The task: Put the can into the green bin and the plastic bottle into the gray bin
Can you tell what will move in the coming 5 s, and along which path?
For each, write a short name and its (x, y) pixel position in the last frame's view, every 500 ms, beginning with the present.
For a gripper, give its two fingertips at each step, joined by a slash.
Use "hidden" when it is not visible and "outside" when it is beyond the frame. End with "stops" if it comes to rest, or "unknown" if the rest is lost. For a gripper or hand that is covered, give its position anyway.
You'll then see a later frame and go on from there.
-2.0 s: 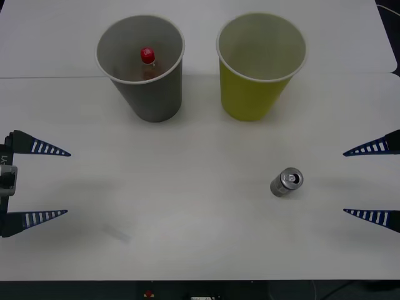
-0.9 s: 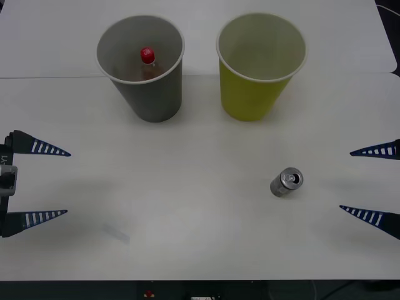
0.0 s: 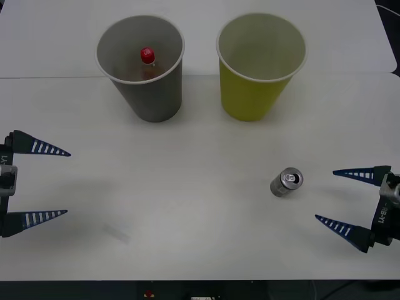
black and silver drink can: (286, 182) (286, 182) (286, 182) (286, 182) (286, 182) (289, 181) (297, 178) (305, 174) (313, 162) (319, 139) (328, 114)
robot's right gripper: (319, 215)/(335, 175) (309, 216)/(326, 178) (302, 215)/(315, 178) (284, 208)/(297, 173) (270, 201)/(283, 167) (271, 193)/(279, 174) (275, 183)/(276, 181) (289, 175)/(290, 173) (299, 164)/(299, 162) (300, 143)/(301, 141) (312, 111)/(313, 110)

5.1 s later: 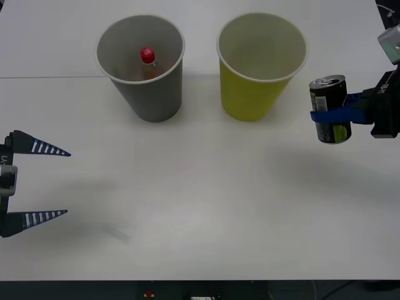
black and silver drink can: (331, 109) (330, 77) (306, 41) (277, 27) (272, 24) (254, 76) hidden hidden hidden hidden hidden
robot's right gripper: (314, 108)/(316, 106) (319, 78)/(321, 76) (290, 46)/(291, 44) (263, 31)/(265, 29) (261, 29)/(263, 27) (255, 42)/(275, 20) (260, 42)/(280, 14) (294, 61)/(299, 23) (323, 110)/(317, 59) (334, 160)/(325, 104) (334, 188)/(328, 133)

